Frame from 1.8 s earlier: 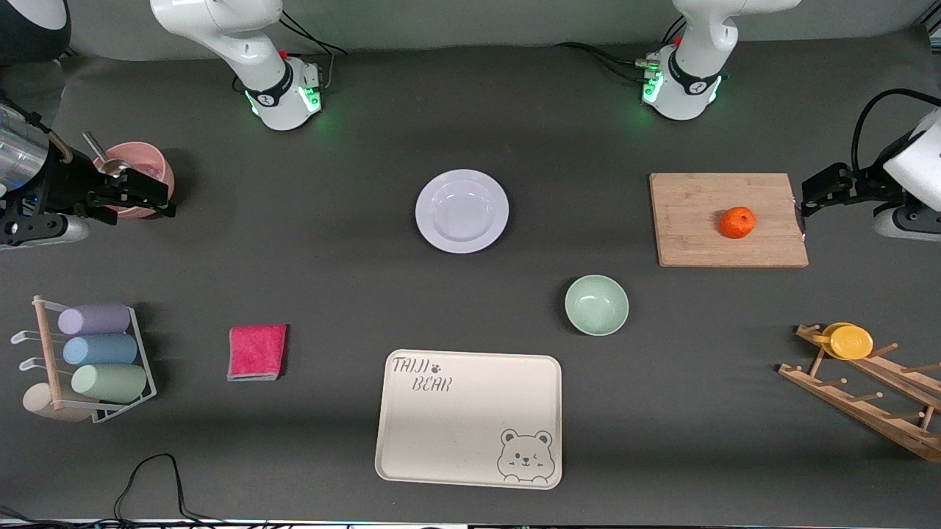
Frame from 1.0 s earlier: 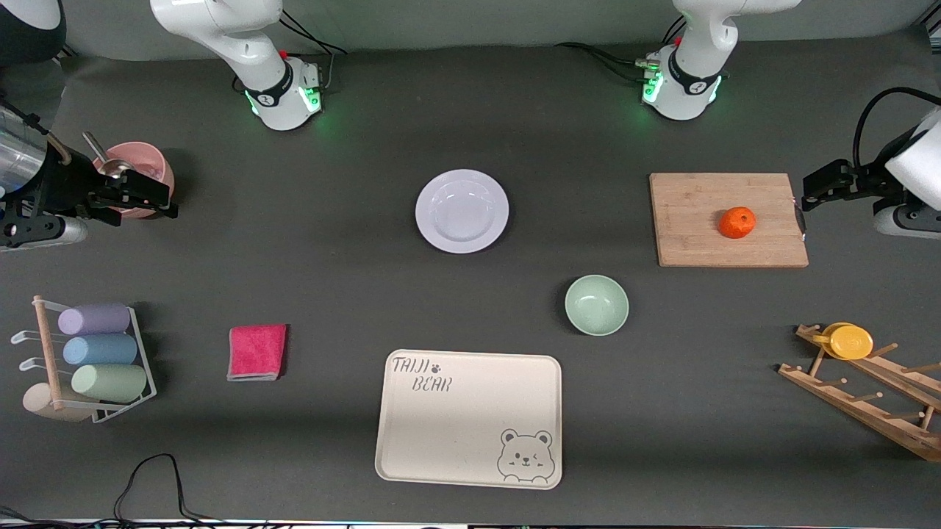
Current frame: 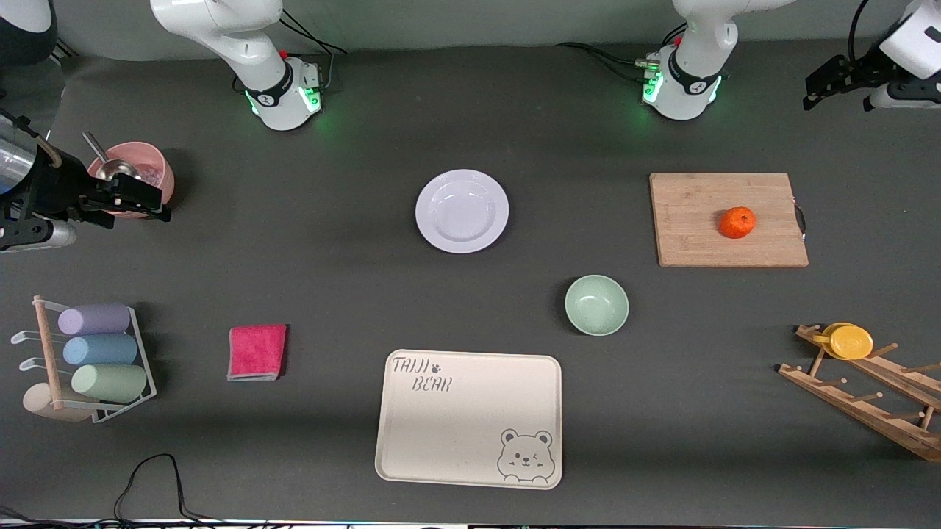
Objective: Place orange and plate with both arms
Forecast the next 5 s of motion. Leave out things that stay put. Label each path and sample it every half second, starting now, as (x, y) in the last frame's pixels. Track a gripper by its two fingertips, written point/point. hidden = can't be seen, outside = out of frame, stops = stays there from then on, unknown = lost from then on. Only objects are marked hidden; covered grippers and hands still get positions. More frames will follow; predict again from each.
orange: (737, 222) (737, 222) (737, 222) (737, 222) (737, 222) (737, 222) (737, 222) (737, 223) (761, 215) (831, 178) (868, 164)
robot's left gripper: (808, 106)/(865, 107) (792, 133)/(843, 135) (761, 177)/(806, 180) (741, 201)/(783, 204) (735, 208)/(774, 212) (728, 211)/(767, 215) (719, 217)/(757, 221) (722, 219)/(750, 222) (734, 221)/(764, 223) (808, 173)/(846, 175) (860, 152)/(908, 154)

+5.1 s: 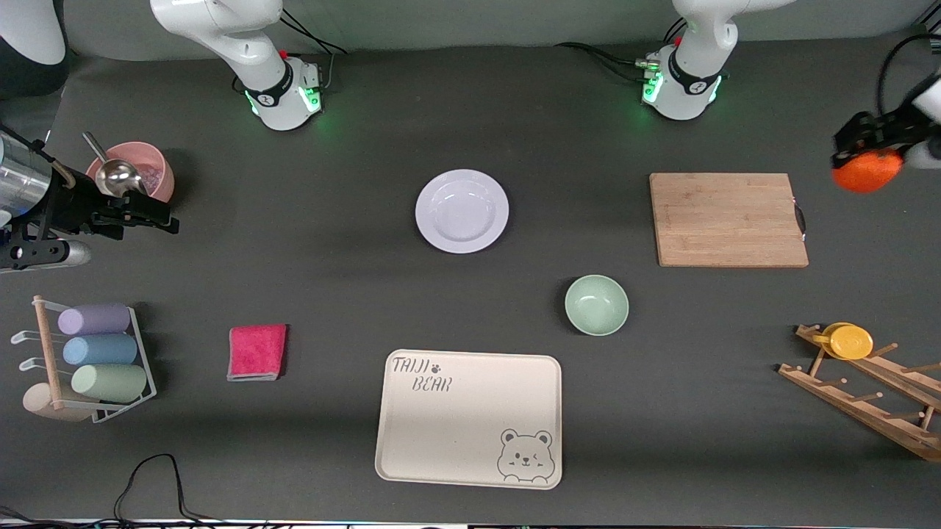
orange: (868, 168) (650, 176) (554, 170) (468, 162) (465, 188) (467, 207) (469, 214) stops
robot's left gripper: (835, 164)/(883, 165) (624, 171)/(667, 173) (484, 144)/(524, 142) (442, 157)/(478, 152) (447, 188)/(477, 184) (452, 204)/(480, 201) (451, 210)/(478, 208) (449, 210)/(485, 206) (452, 172)/(496, 165) (524, 149)/(581, 138) (698, 210)/(762, 198)
robot's right gripper: (124, 234)/(175, 228) (124, 234)/(175, 228) (125, 234)/(176, 229) (126, 235)/(177, 230) (170, 236)/(210, 238) (227, 251)/(252, 261) (264, 245)/(275, 252) (303, 250)/(309, 250) (338, 240)/(337, 232) (376, 236)/(372, 227) (390, 236)/(385, 225)

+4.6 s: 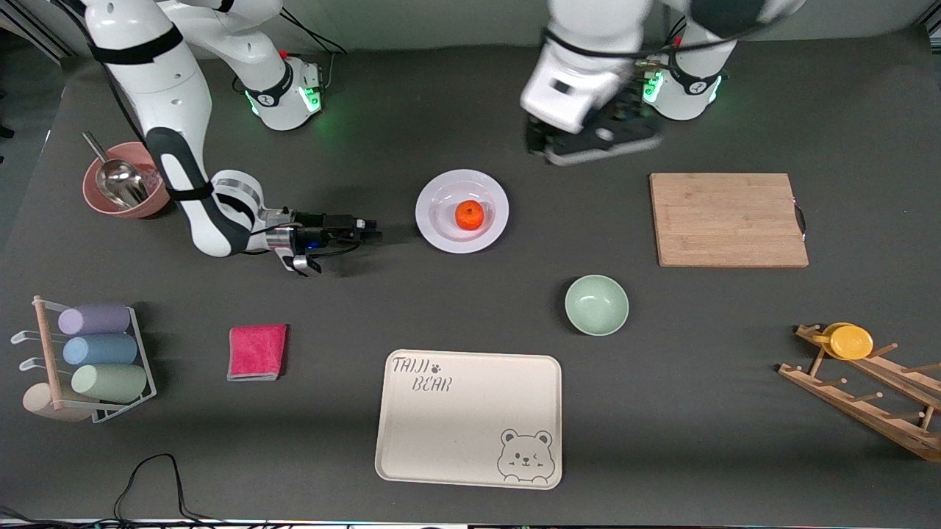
robot's left gripper: (555, 161)/(614, 149) (723, 215)/(788, 204) (779, 229)/(844, 217) (841, 223)/(908, 217) (816, 213)/(882, 210) (813, 213)/(879, 210) stops
robot's right gripper: (384, 235)/(379, 225) (389, 236)/(384, 225) (389, 239)/(384, 228) (391, 240)/(385, 229) (402, 242)/(400, 230) (405, 247)/(405, 232) (406, 240)/(406, 224) (407, 232)/(406, 215) (415, 224)/(414, 208) (424, 222)/(426, 205) (427, 220)/(429, 210)

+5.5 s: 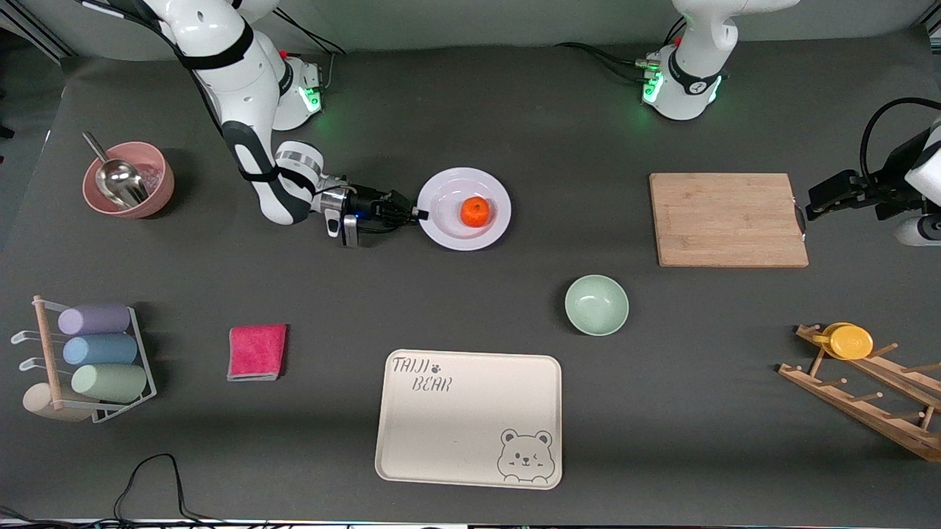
orange: (475, 212) (478, 208) (481, 210) (482, 241) (480, 296) (476, 355) (472, 397) (468, 413) stops
pale lavender plate: (465, 209) (465, 206) (466, 209) (467, 239) (464, 292) (462, 349) (458, 391) (455, 408) stops
robot's right gripper: (428, 217)/(428, 216) (429, 217)/(429, 216) (428, 217)/(428, 216) (426, 250)/(426, 249) (418, 300)/(418, 299) (416, 357)/(416, 357) (406, 405)/(406, 405) (410, 416)/(410, 416) stops

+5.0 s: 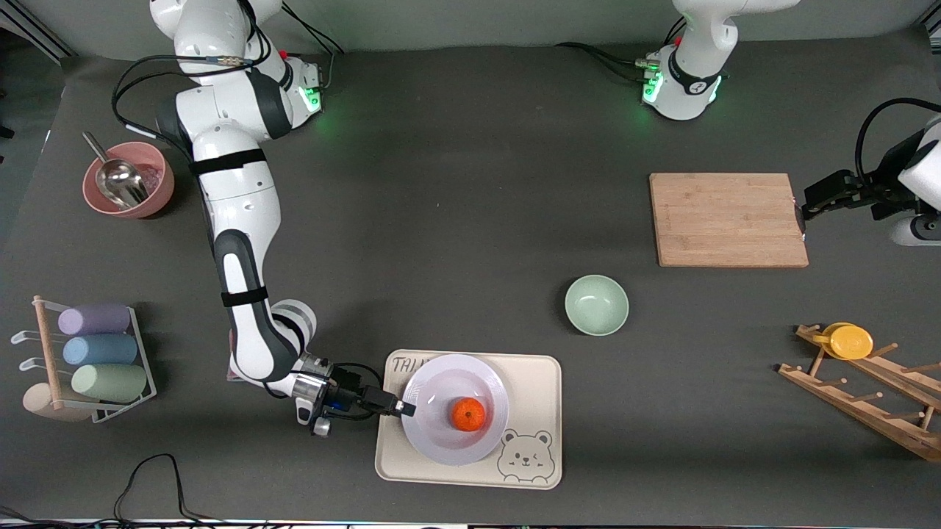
robot's right gripper: (410, 415)/(415, 412) (408, 415)/(414, 410) (390, 419)/(400, 412) (370, 422)/(384, 417) (344, 394)/(357, 393) (271, 328)/(303, 325) (216, 293)/(263, 293) (175, 290)/(228, 288) (52, 275)/(112, 274) (5, 253)/(66, 251) (62, 255)/(123, 246)

